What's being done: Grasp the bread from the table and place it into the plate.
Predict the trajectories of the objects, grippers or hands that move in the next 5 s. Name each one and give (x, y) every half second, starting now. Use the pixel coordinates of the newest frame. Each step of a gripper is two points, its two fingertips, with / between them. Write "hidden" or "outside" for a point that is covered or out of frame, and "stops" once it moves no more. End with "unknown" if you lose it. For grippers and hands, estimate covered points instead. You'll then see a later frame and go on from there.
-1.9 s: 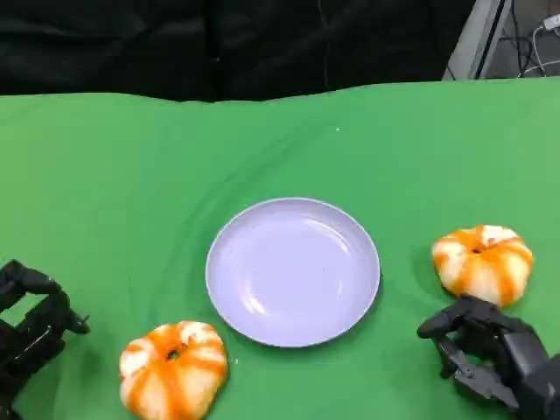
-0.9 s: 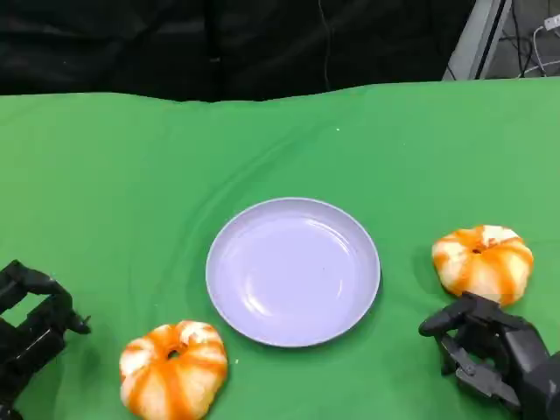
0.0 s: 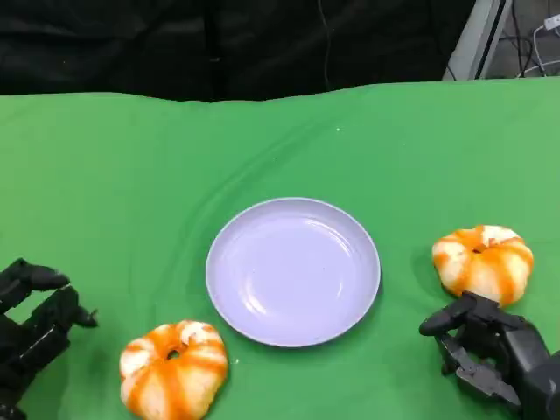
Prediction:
orange-striped bread roll: (173, 371) (173, 371) (173, 371) (173, 371) (174, 369) (175, 368) (174, 365) (173, 361) (171, 358) (164, 354) (161, 350)
left three-fingered gripper: (72, 290)/(69, 281) (89, 296)/(96, 233) (140, 346)/(150, 261) (192, 396)/(204, 289) (185, 400)/(210, 308) (179, 405)/(216, 328) (174, 406)/(218, 338) (171, 400)/(214, 333) (169, 395)/(209, 329) (161, 392)/(198, 336) (159, 388)/(194, 336)

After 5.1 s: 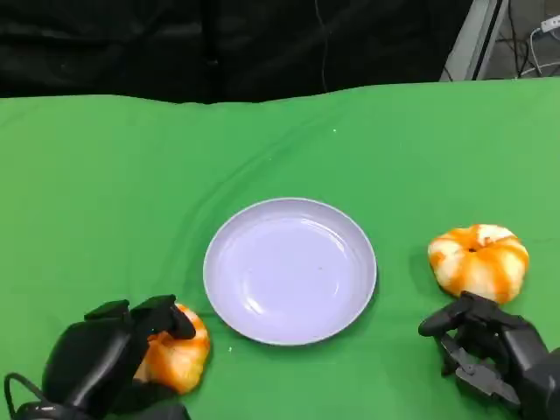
orange-striped bread roll: (161, 349) (140, 327) (147, 311) (162, 297) (180, 282) (216, 267) (241, 262) (262, 260) (283, 257) (290, 263) (291, 265)
left three-fingered gripper: (158, 388)/(193, 335) (166, 372)/(178, 328) (173, 357)/(185, 318) (186, 346)/(201, 310) (204, 333)/(218, 298) (236, 318)/(253, 284) (253, 309)/(276, 275) (265, 301)/(296, 266) (277, 293)/(315, 257) (300, 291)/(322, 242) (306, 274)/(323, 216)
right three-fingered gripper: (438, 336)/(419, 331) (439, 334)/(421, 329) (439, 334)/(420, 329) (438, 334)/(419, 329) (438, 334)/(418, 328) (437, 332)/(418, 326) (435, 330)/(416, 324) (434, 329)/(414, 323) stops

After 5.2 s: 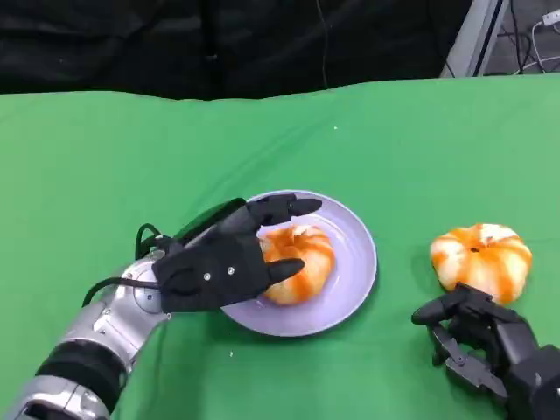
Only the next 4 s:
left three-fingered gripper: (304, 263)/(322, 204) (296, 254)/(316, 194) (260, 209)/(284, 145) (174, 208)/(205, 149) (120, 248)/(148, 189) (66, 288)/(92, 229) (78, 310)/(97, 255) (91, 332)/(102, 280) (104, 354)/(108, 305)

